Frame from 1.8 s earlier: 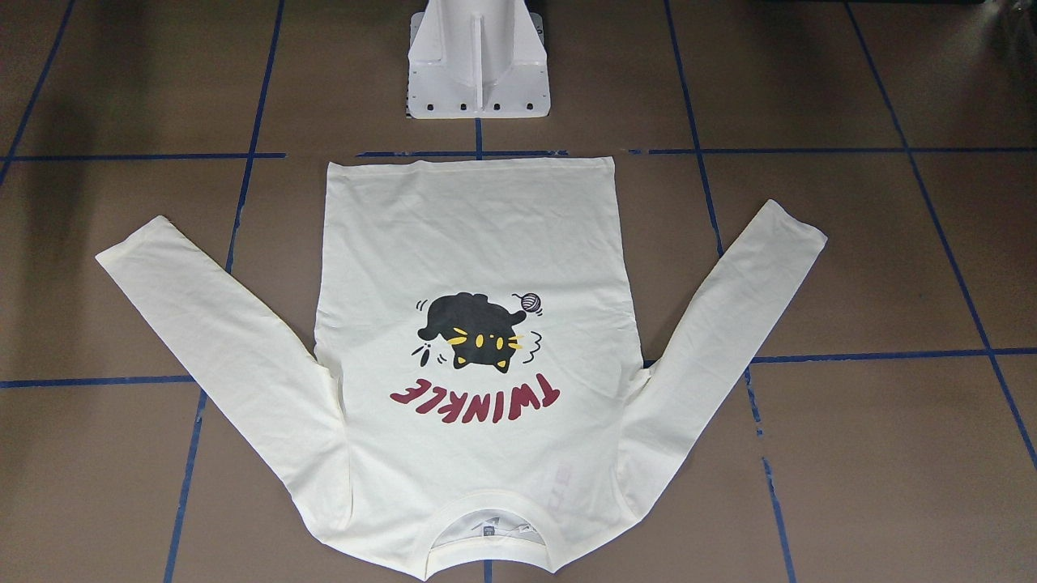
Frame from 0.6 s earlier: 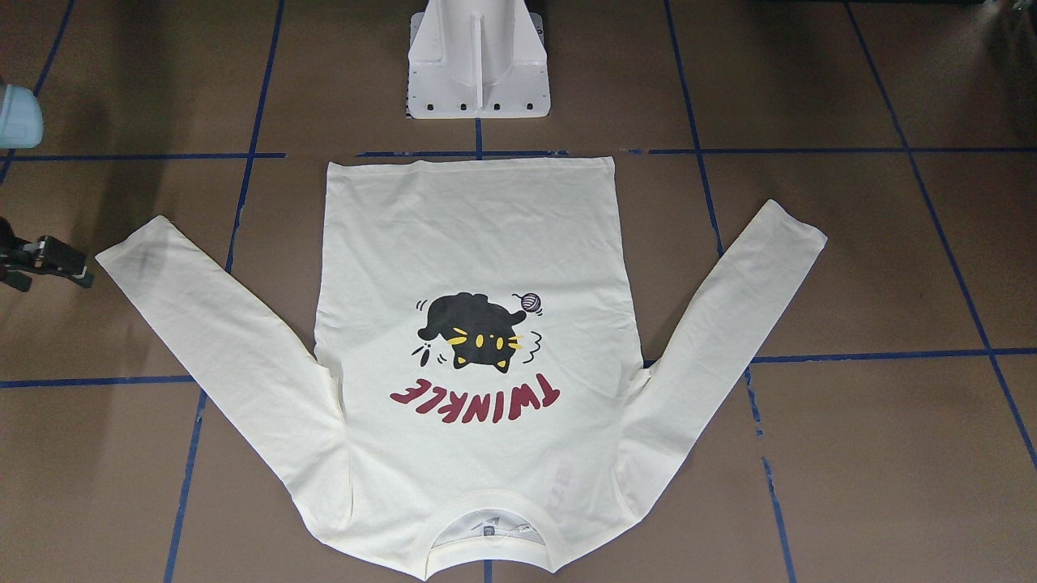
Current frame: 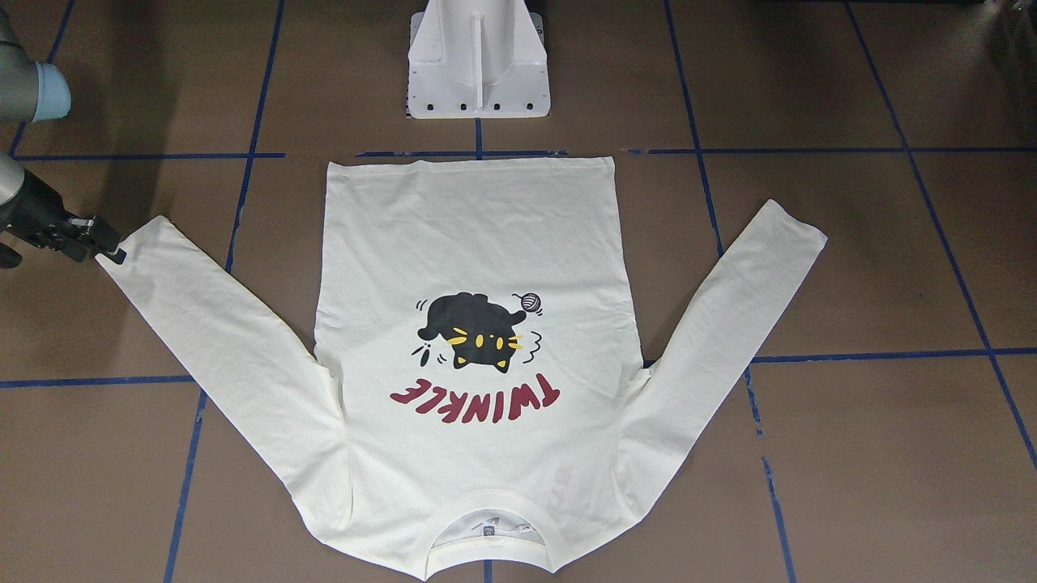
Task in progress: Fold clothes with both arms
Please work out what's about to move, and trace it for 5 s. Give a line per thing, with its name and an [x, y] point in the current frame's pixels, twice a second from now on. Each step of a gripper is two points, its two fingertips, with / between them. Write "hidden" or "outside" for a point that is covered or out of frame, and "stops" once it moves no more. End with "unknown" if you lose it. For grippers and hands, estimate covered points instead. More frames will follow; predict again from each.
white long-sleeve shirt: [473, 366] [473, 366] [474, 366] [482, 368] [505, 368] [517, 368] stops
robot's left gripper: outside outside outside outside outside outside outside/[1016, 275] [909, 296]/[861, 298] [846, 265]/[806, 271] [838, 243]/[803, 248] [832, 242]/[803, 246]
robot's right gripper: [123, 262]/[83, 260] [120, 258]/[88, 255] [113, 256]/[112, 256] [213, 253]/[212, 253] [465, 283]/[465, 282] [640, 325]/[639, 325] [672, 340]/[638, 338] [526, 351]/[464, 343] [374, 350]/[314, 345] [358, 350]/[298, 345] [356, 350]/[297, 345]

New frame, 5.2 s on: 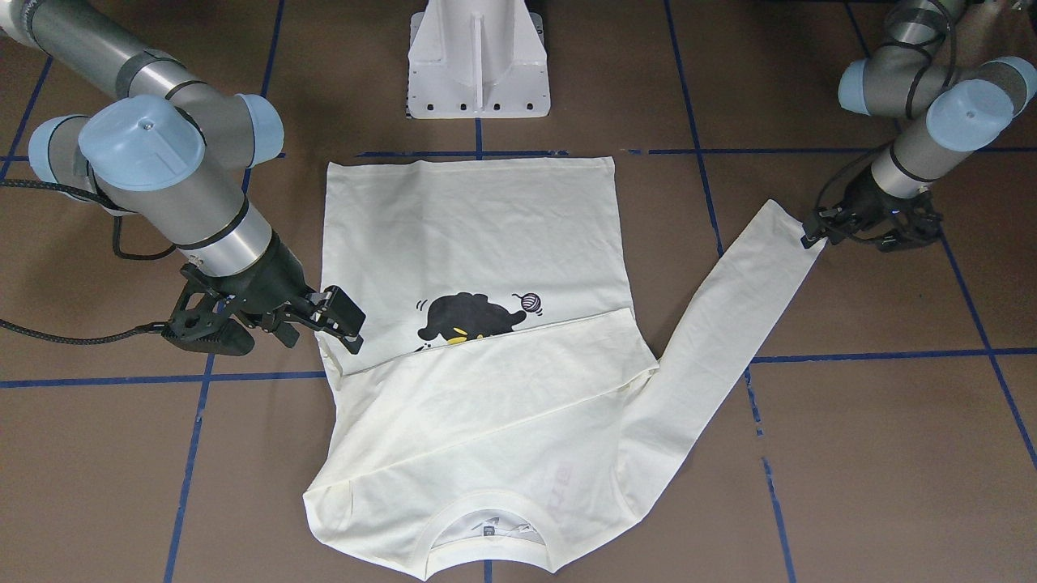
white long-sleeve shirt: [518, 368] [517, 368] [516, 368] [506, 369] [493, 370] [483, 370] stops
robot's left gripper: [831, 242]/[804, 246] [828, 243]/[806, 246] [802, 234]/[800, 234] [695, 199]/[693, 199] [531, 267]/[530, 268] [370, 342]/[368, 343] [355, 355]/[344, 356] [363, 324]/[304, 322] [512, 282]/[458, 274] [606, 287]/[565, 283] [619, 292]/[577, 290]
robot's right gripper: [357, 350]/[298, 345] [357, 350]/[298, 344] [359, 350]/[300, 344] [317, 344]/[258, 340] [143, 332]/[78, 339] [58, 321]/outside [51, 320]/outside [68, 307]/[4, 316] [216, 270]/[167, 268] [352, 191]/[311, 184] [359, 161]/[322, 153]

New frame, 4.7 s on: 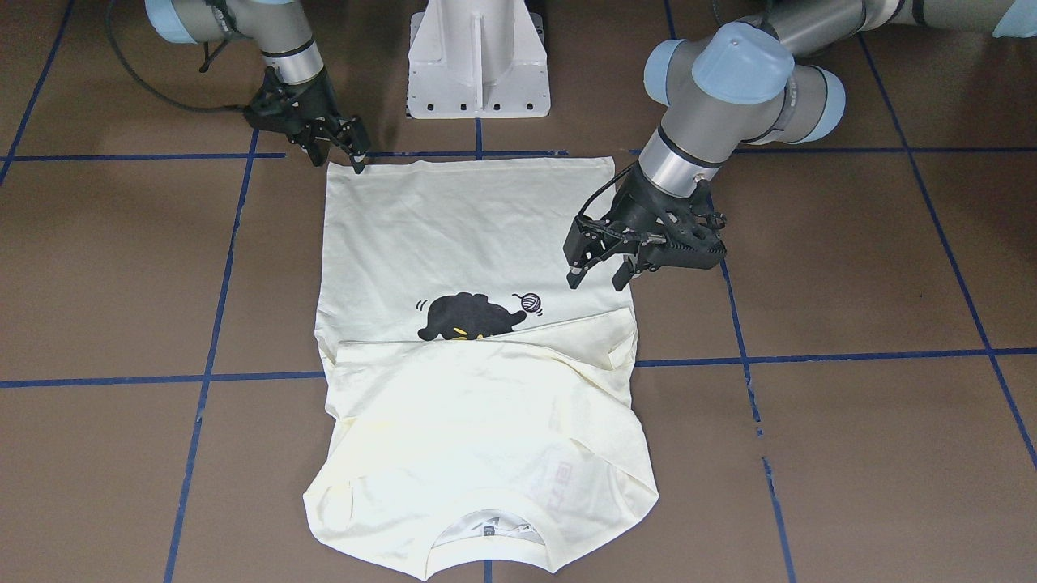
white long-sleeve shirt: [480, 368] [480, 368] [480, 368] [480, 368] [480, 368] [480, 368] [480, 368] [480, 368] [482, 361] [485, 354] [484, 343]
robot's left gripper: [613, 289]/[571, 286] [620, 292]/[577, 290] [621, 292]/[577, 290] [622, 292]/[578, 290] [609, 247]/[571, 250] [603, 174]/[571, 181] [608, 163]/[579, 173] [617, 158]/[589, 169] [614, 159]/[597, 166] [605, 152]/[604, 153] [598, 119]/[596, 119]
robot's right gripper: [360, 173]/[322, 166] [356, 162]/[321, 153] [345, 175]/[318, 167] [345, 176]/[329, 172] [339, 171]/[338, 171] [339, 169]/[338, 169] [340, 169]/[339, 169] [339, 169]/[338, 169] [339, 169]/[338, 169] [339, 169]/[338, 169] [335, 125]/[334, 125]

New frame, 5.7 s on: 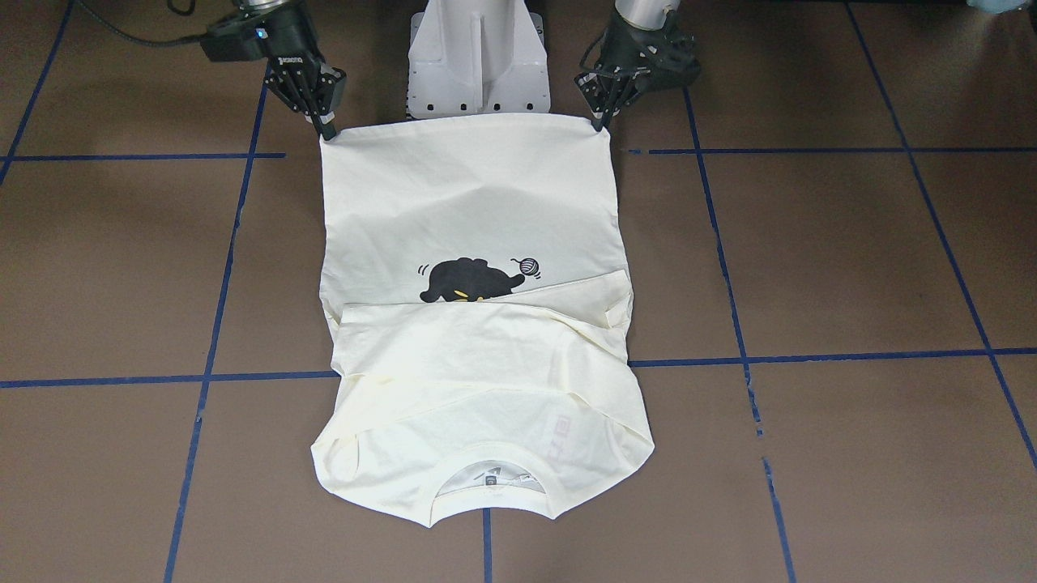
white long-sleeve shirt: [478, 321] [481, 345] [485, 370] [488, 391] [488, 392] [488, 394] [488, 394] [488, 394] [475, 372] [438, 314] [402, 256]
robot's left gripper: [600, 130]/[598, 130] [618, 236]/[616, 237] [663, 339]/[661, 339] [658, 394]/[656, 395] [664, 415]/[661, 416] [664, 416]/[646, 419] [667, 400]/[636, 401] [664, 397]/[634, 397] [662, 397]/[632, 397] [659, 396]/[629, 397] [647, 384]/[617, 383]
robot's right gripper: [331, 141]/[329, 141] [332, 263]/[331, 263] [311, 392]/[310, 391] [317, 433]/[315, 432] [320, 436]/[318, 435] [349, 416]/[315, 407] [350, 320]/[317, 310] [343, 304]/[311, 292] [339, 298]/[320, 290] [344, 258]/[343, 257] [331, 113]/[330, 113]

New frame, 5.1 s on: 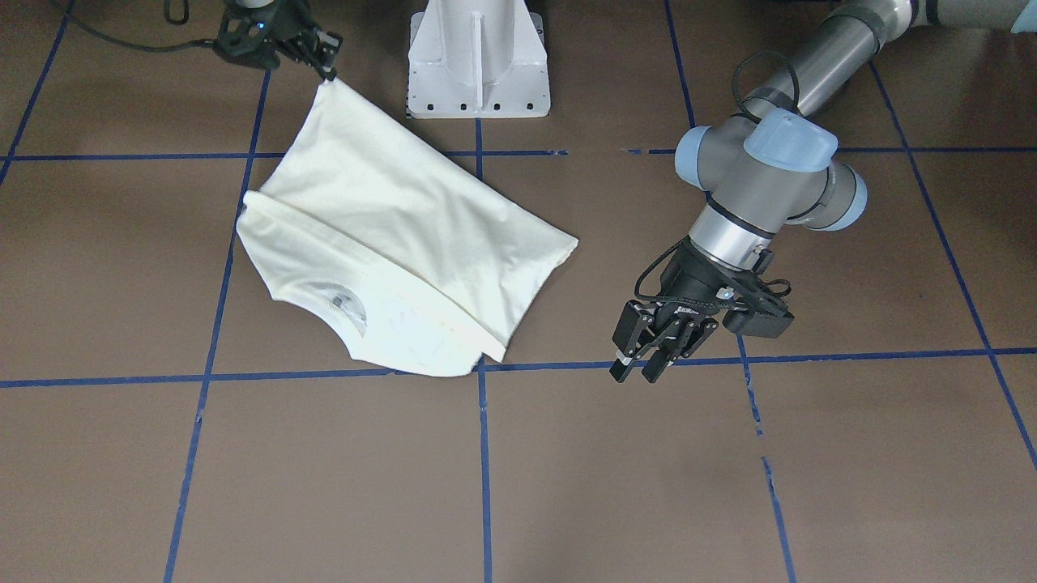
white long-sleeve shirt: [395, 245] [384, 212] [382, 207] [382, 207] [382, 207] [382, 207] [416, 236] [451, 270] [478, 313] [505, 356] [514, 371]
robot's left gripper: [645, 381]/[615, 380] [625, 352]/[596, 351] [573, 249]/[549, 255] [554, 215]/[530, 225] [548, 210]/[529, 218] [550, 220]/[539, 225] [560, 235]/[559, 236] [599, 345]/[597, 345] [612, 482]/[610, 483] [655, 411]/[627, 419] [684, 381]/[657, 387]
robot's right gripper: [333, 81]/[332, 81] [349, 45]/[325, 41] [345, 166]/[301, 154] [333, 221]/[285, 210] [334, 226]/[286, 215] [331, 227]/[283, 215] [329, 227]/[281, 215] [332, 227]/[284, 215] [344, 231]/[295, 221] [415, 255]/[364, 245] [498, 271]/[444, 263]

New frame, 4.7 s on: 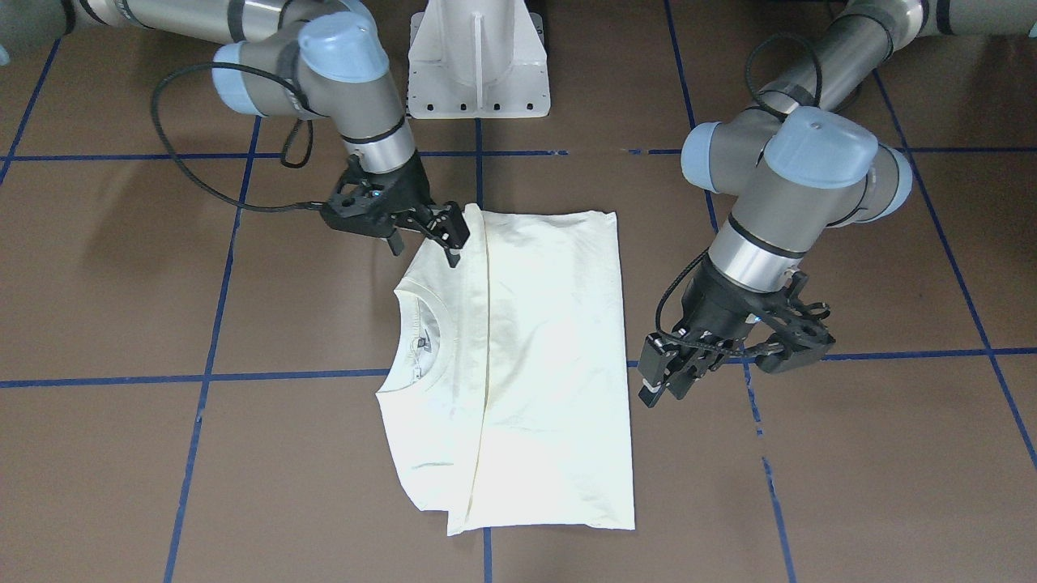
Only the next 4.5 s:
robot's left gripper: [671, 397]/[643, 404] [685, 380]/[658, 386] stops
robot's right gripper: [453, 265]/[401, 255] [500, 265]/[445, 260] [491, 256]/[437, 254] [478, 254]/[426, 253] [396, 242]/[341, 245] [375, 236]/[318, 239] [412, 235]/[358, 228] [420, 237]/[387, 225] [418, 236]/[389, 225] [407, 230]/[405, 229]

